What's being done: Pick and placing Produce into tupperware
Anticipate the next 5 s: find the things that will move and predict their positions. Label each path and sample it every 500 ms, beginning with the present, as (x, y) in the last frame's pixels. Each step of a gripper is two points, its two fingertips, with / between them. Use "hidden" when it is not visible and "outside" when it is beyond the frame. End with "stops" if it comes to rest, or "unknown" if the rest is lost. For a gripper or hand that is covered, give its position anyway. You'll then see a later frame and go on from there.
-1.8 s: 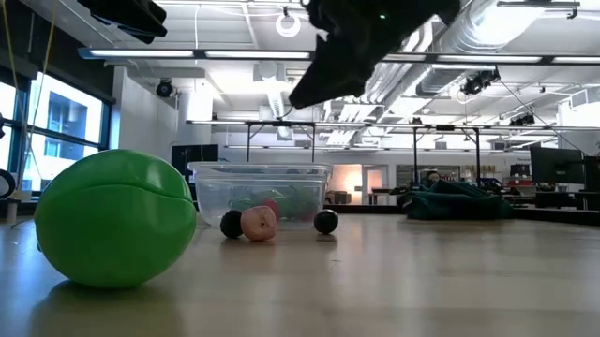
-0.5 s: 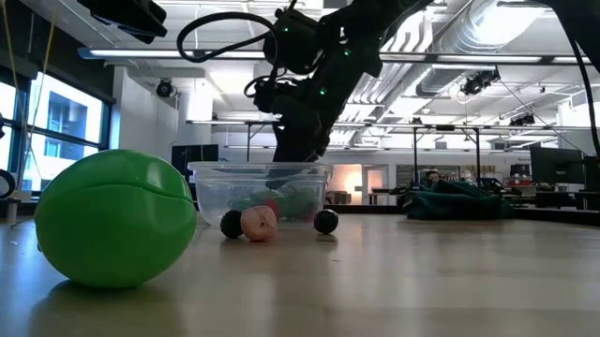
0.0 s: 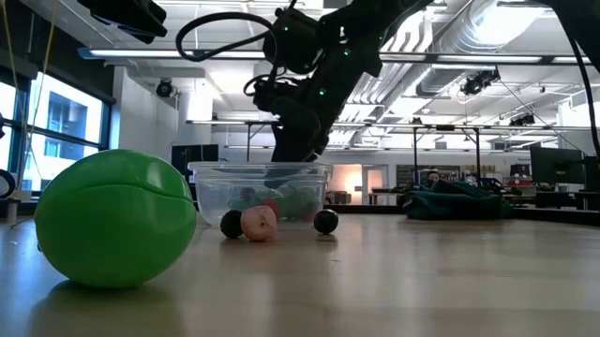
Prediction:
robot's right gripper: (267, 185)/(271, 186) (259, 170)/(263, 171) (261, 122)/(265, 123) (321, 111)/(323, 115) (361, 140)/(363, 144) (351, 180)/(354, 183) (327, 206)/(331, 207) (328, 210)/(332, 210) (326, 219)/(331, 219) stops

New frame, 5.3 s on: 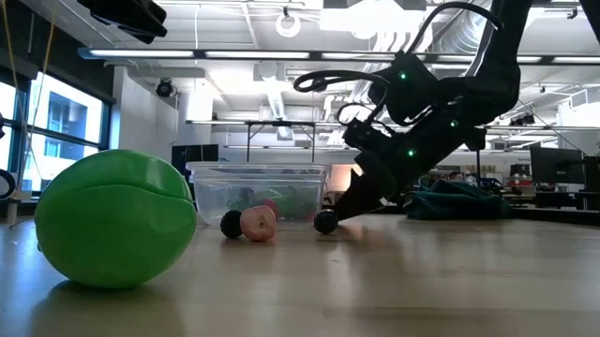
robot's right gripper: (327, 220)/(329, 220) (327, 220)/(329, 220) (326, 218)/(328, 218) (326, 217)/(327, 217) (326, 217)/(327, 217) (326, 218)/(327, 218) (326, 220)/(330, 219) (323, 223)/(327, 221) (323, 222)/(325, 222) (323, 221)/(324, 221) (337, 211)/(338, 210)

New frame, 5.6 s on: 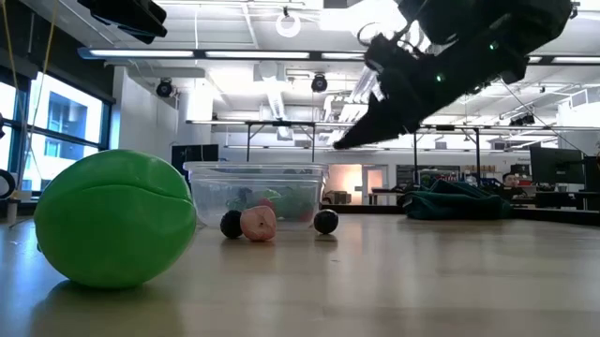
robot's right gripper: (339, 148)/(340, 148) (303, 100)/(304, 101) (274, 162)/(275, 162) (271, 185)/(272, 185) (269, 185)/(272, 184) (279, 138)/(282, 136) (329, 86)/(332, 83) (388, 123)/(391, 129) (360, 185)/(363, 189) (326, 210)/(340, 209) (319, 218)/(336, 219)

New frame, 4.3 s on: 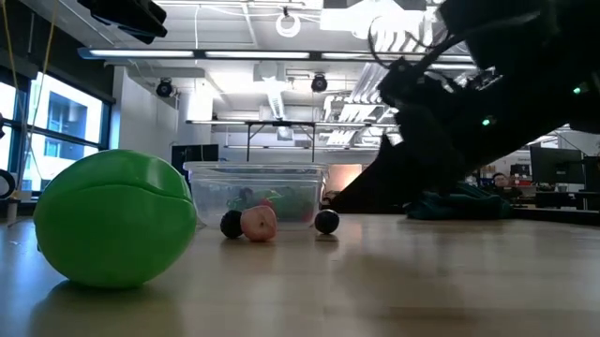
glossy black round fruit: (326, 222) (326, 222) (326, 222) (326, 222) (326, 222) (330, 222) (339, 221) (352, 220) (363, 160) (353, 89) (296, 113)
robot's right gripper: (336, 203)/(346, 204) (320, 220)/(337, 220) (316, 216)/(333, 218) (313, 218)/(329, 219) (314, 220)/(330, 220) (316, 227)/(328, 226) (322, 231)/(330, 231) (326, 234)/(333, 233) (368, 181)/(373, 181) (346, 75)/(351, 80) (284, 120)/(288, 123)

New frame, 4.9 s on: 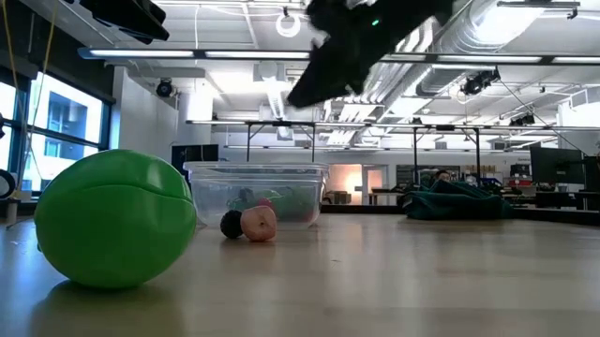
glossy black round fruit: (300, 96) (282, 179) (284, 182) (291, 201) (295, 213) stops
robot's right gripper: (291, 97)/(296, 101) (273, 183)/(277, 183) (277, 191)/(281, 190) (276, 192)/(281, 190) (282, 124)/(289, 122) (366, 46)/(373, 45) (441, 51)/(450, 54) (360, 75)/(363, 90) (340, 33)/(341, 43) (374, 41)/(373, 51) (386, 43)/(385, 48)

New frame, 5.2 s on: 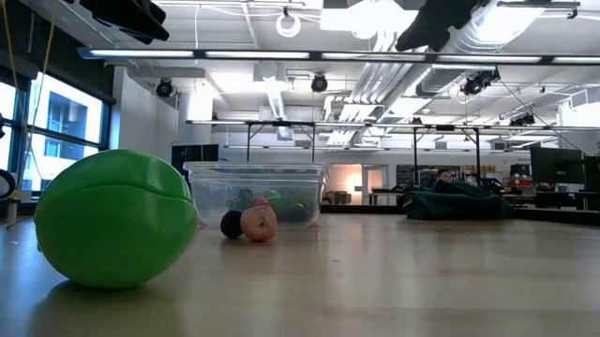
robot's left gripper: (165, 32)/(165, 32) (165, 32)/(165, 32) (165, 32)/(165, 32) (169, 39)/(169, 39) (179, 28)/(179, 28) (178, 27)/(178, 27) (159, 22)/(159, 22) (110, 71)/(110, 71) (73, 125)/(73, 125) (72, 157)/(72, 157) (83, 159)/(64, 158)
robot's right gripper: (397, 43)/(395, 48) (408, 45)/(406, 50) stops

